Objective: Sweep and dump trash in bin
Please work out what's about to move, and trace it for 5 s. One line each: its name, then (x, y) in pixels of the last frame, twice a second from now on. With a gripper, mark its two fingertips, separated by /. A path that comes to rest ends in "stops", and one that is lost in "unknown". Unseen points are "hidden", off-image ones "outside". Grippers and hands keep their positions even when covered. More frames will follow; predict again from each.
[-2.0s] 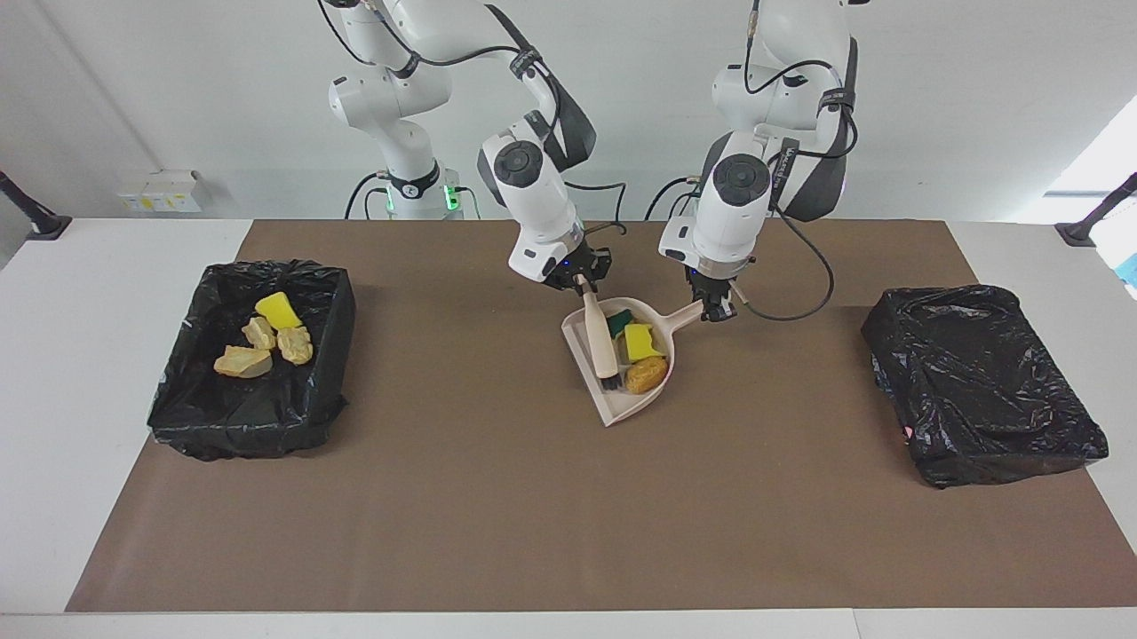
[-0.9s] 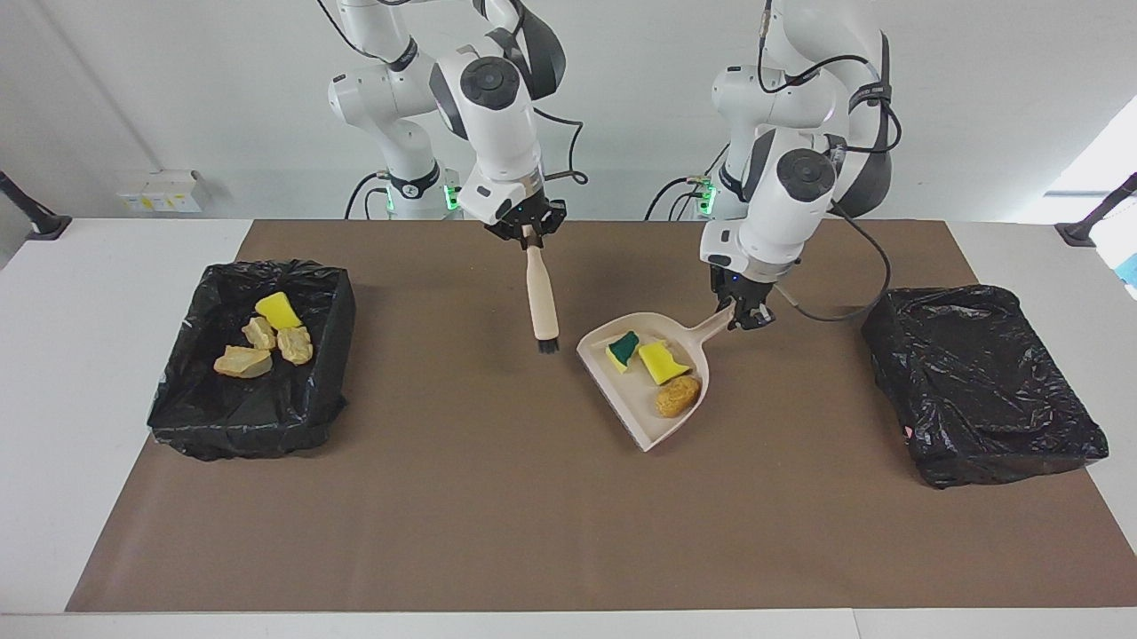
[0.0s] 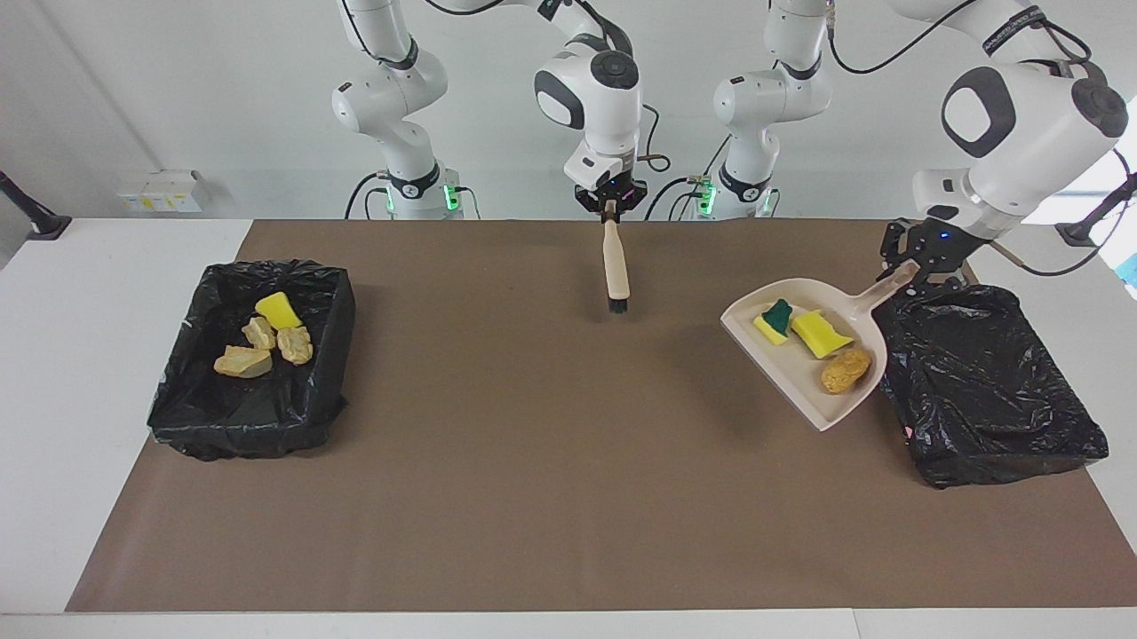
beige dustpan: (814, 346) (938, 315) (1016, 311) (1036, 313) (1053, 324) (1070, 335) (1081, 332) (1075, 327) (1071, 325) (1051, 326) (1006, 323)
brown potato-like piece: (846, 369) (974, 338) (1057, 334) (1039, 346) (992, 366) (960, 363) (951, 363) stops
yellow sponge piece: (819, 334) (942, 304) (1023, 302) (1036, 306) (1039, 324) (1048, 339) (1063, 338) (1045, 340) (1014, 355) (998, 366) hidden
green and yellow sponge piece: (773, 321) (894, 291) (970, 291) (990, 291) (1005, 300) (1028, 310) (1043, 307) (1035, 305) (982, 316) (933, 318) hidden
robot's left gripper: (886, 281)/(900, 295) (1006, 251)/(1023, 264) (1101, 245)/(1119, 258) outside outside outside outside outside outside outside (1102, 227)/(1125, 239)
robot's right gripper: (604, 221)/(616, 221) (612, 233)/(627, 233) (580, 222)/(625, 221) (519, 222)/(572, 217) (418, 247)/(475, 234) (366, 255)/(425, 244) (264, 257)/(328, 255) (227, 229)/(291, 232) (248, 221)/(311, 223) stops

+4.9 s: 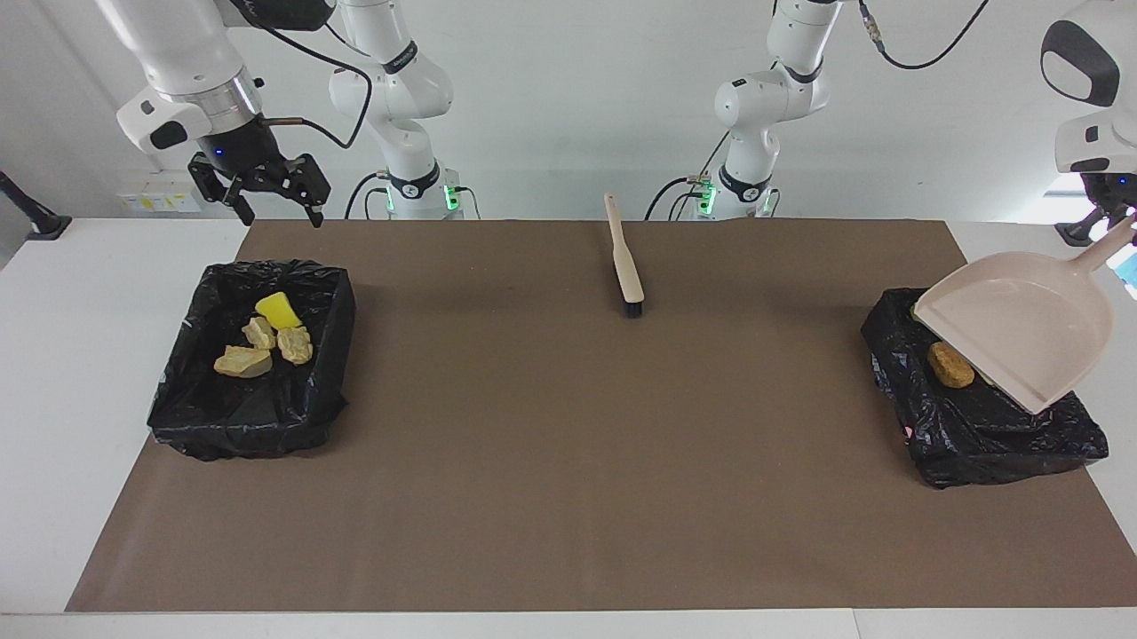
beige dustpan: (1021, 321) (934, 328) (788, 361) (667, 397) (619, 418) (612, 412) stops
robot's left gripper: (1118, 227)/outside (981, 225)/(1005, 234) (793, 258)/(814, 264) (679, 306)/(698, 311) (623, 333)/(640, 337) (615, 329)/(631, 332) (611, 325)/(653, 331) (684, 309)/(736, 311) (794, 285)/(849, 285) (857, 239)/(919, 241) (860, 208)/(924, 210)

